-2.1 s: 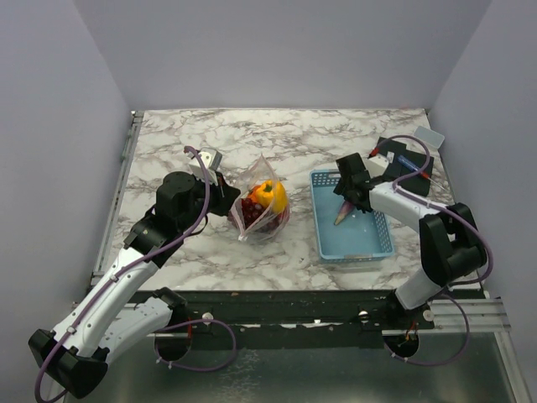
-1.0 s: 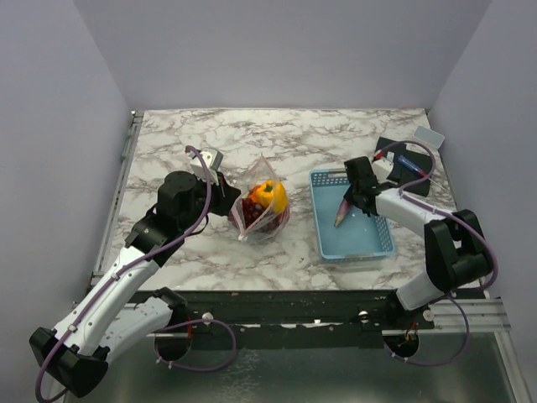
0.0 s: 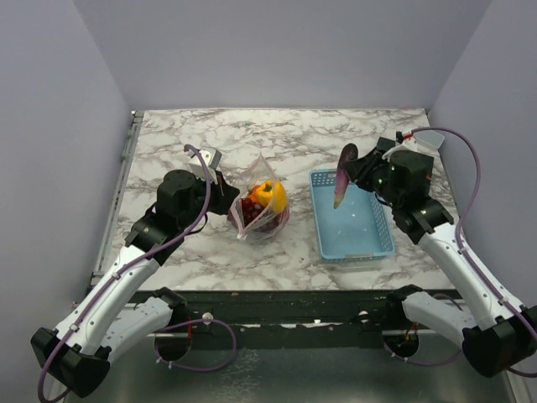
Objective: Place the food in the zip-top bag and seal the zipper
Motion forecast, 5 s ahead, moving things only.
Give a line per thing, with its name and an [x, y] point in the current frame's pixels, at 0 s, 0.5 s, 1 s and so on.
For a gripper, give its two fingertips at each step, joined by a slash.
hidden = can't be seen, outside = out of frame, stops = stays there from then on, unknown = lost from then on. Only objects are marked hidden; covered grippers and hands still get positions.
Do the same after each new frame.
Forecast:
purple eggplant: [344, 174] [305, 170] [266, 167] [255, 173] [255, 188] [257, 199] stops
robot's right gripper: [345, 165]/[350, 167] [305, 160]/[309, 159] [262, 162]/[267, 159] [252, 171]/[257, 169] [255, 187]/[262, 186] [255, 201]/[262, 200] [251, 200]/[269, 200] [254, 192]/[274, 192] [236, 215]/[257, 209] [238, 242]/[260, 234] [235, 240]/[257, 236]

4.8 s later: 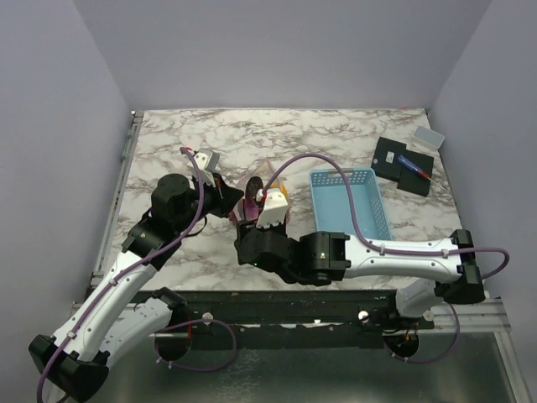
purple eggplant: [253, 198] [253, 198] [252, 199] [250, 201] [239, 205] [239, 209] [244, 217] [239, 235] [236, 246] [241, 249] [244, 251]
clear zip-top bag with produce: [260, 204] [260, 205] [259, 208] [257, 211] [242, 222] [237, 223] [243, 226] [243, 238] [245, 246] [248, 250] [252, 254]
robot's left gripper: [243, 191]/[243, 191] [242, 192]/[242, 192] [239, 193]/[239, 193] [236, 196]/[236, 196] [224, 196]/[224, 196] [215, 206]/[217, 205] [209, 188]/[226, 188] [224, 179]/[241, 190] [255, 191]/[264, 214] [276, 208]/[279, 232] [274, 222]/[274, 247]
robot's right gripper: [236, 242]/[259, 236] [241, 239]/[251, 237] [251, 236]/[253, 235] [260, 229]/[261, 227] [257, 221]/[258, 220] [263, 224]/[264, 222] [277, 225]/[277, 223] [264, 227]/[264, 225] [263, 234]/[263, 232] [271, 243]/[270, 241] [275, 242]/[275, 240]

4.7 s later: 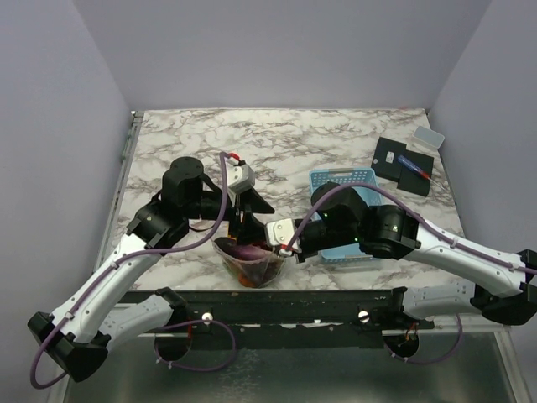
purple eggplant: [243, 250] [246, 252] [246, 254] [241, 260] [245, 260] [246, 262] [241, 267] [238, 273] stops
clear zip-top bag with produce: [250, 253] [254, 255] [257, 257] [261, 260] [264, 261] [265, 264] [260, 268] [260, 276] stops
robot's left gripper: [276, 212]/[278, 235] [274, 224]/[272, 250] [270, 225]/[271, 250] [265, 225]/[269, 246] [265, 230]/[268, 243] [266, 239]/[266, 239] [263, 247]/[263, 247] [261, 253]/[261, 253] stops
robot's right gripper: [273, 245]/[273, 243] [275, 241]/[275, 239] [268, 236]/[268, 234] [266, 232]/[266, 230] [269, 228]/[269, 226] [271, 231]/[271, 224] [281, 243]/[285, 209] [275, 253]/[276, 224] [267, 248]/[267, 234] [266, 246]/[266, 241] [266, 245]/[266, 245]

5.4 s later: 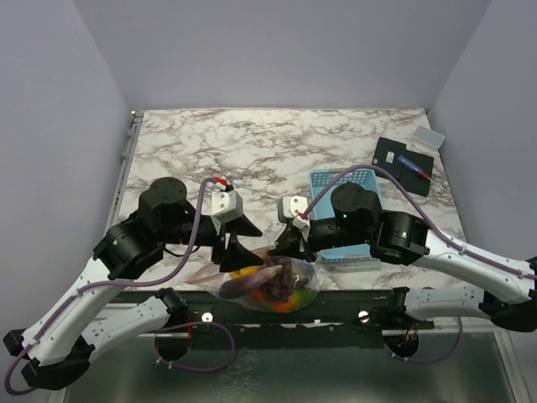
purple eggplant: [249, 282] [249, 282] [249, 281] [249, 281] [250, 278] [251, 275] [257, 268] [274, 255] [292, 241] [310, 224] [321, 216]
clear zip-top bag with produce: [265, 280] [265, 280] [265, 280] [265, 280] [267, 279] [270, 278] [276, 271] [294, 255] [300, 236] [316, 219] [324, 212]
robot's left gripper: [263, 236]/[265, 261] [271, 229]/[273, 252] [272, 233]/[273, 249] [274, 238]/[274, 249] [274, 244]/[274, 244] [274, 243]/[274, 244] [274, 243]/[274, 243] [274, 240]/[274, 240] [270, 239]/[270, 240] [268, 242]/[268, 242] [266, 242]/[266, 243]
robot's right gripper: [268, 252]/[268, 252] [267, 252]/[267, 252] [267, 250]/[267, 250] [267, 249]/[267, 249] [267, 249]/[267, 249] [270, 244]/[270, 244] [282, 234]/[282, 234] [296, 213]/[296, 213] [311, 190]/[311, 190] [336, 172]/[336, 172] [348, 165]/[348, 165]

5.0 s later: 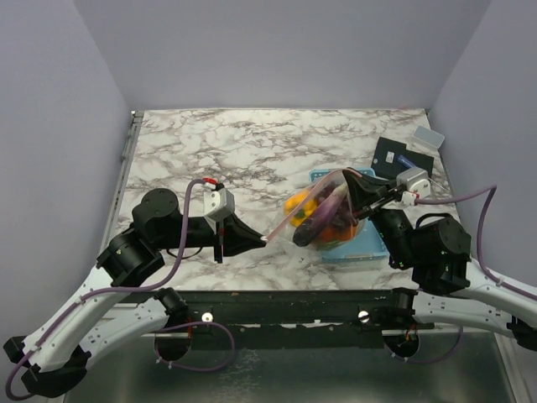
purple eggplant: [321, 216] [318, 215] [305, 212] [294, 219] [280, 234] [270, 239] [268, 242] [269, 242] [261, 230] [251, 209] [238, 179]
clear zip-top bag with produce: [324, 212] [322, 213] [314, 216] [306, 225] [296, 239] [290, 245] [286, 249] [287, 248] [274, 230] [260, 211] [245, 186]
robot's left gripper: [266, 242]/[266, 243] [263, 235]/[265, 246] [249, 197]/[266, 224] [249, 181]/[270, 212] [268, 189]/[281, 223] [276, 207]/[283, 239] [280, 222]/[281, 227] [282, 224]/[282, 224] [275, 214]/[275, 214] [257, 186]/[257, 186] [239, 153]/[239, 153]
robot's right gripper: [348, 165]/[348, 165] [347, 165]/[347, 165] [339, 169]/[339, 169] [324, 185]/[324, 185] [307, 203]/[307, 203] [295, 212]/[295, 212] [293, 214]/[293, 214] [294, 213]/[294, 213] [299, 203]/[307, 192] [316, 194]/[327, 183] [318, 196]/[329, 185]

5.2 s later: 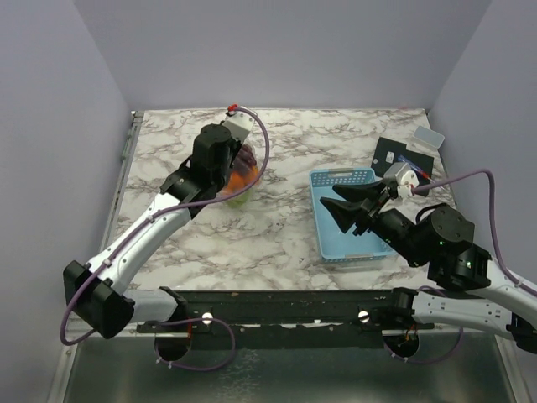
purple eggplant: [232, 165] hidden hidden hidden hidden hidden hidden [266, 236] stops
clear zip-top bag with produce: [237, 175] [222, 157] [234, 169] [242, 186] [249, 202] [253, 210] stops
robot's left gripper: [222, 137]/[222, 137] [231, 135]/[231, 135] [270, 175]/[270, 175] [276, 206]/[276, 206] [278, 218]/[289, 227] [271, 217]/[296, 236] [263, 200]/[291, 217] [224, 177]/[256, 183] [198, 178]/[227, 176] [191, 184]/[220, 181] [186, 190]/[216, 188]
robot's right gripper: [321, 197]/[332, 186] [337, 200]/[348, 189] [339, 205]/[350, 194] [345, 204]/[358, 194] [349, 204]/[366, 193] [345, 207]/[366, 195] [323, 210]/[354, 197] [305, 202]/[336, 189] [349, 174]/[380, 175] [365, 188]/[395, 188] [370, 200]/[398, 194]

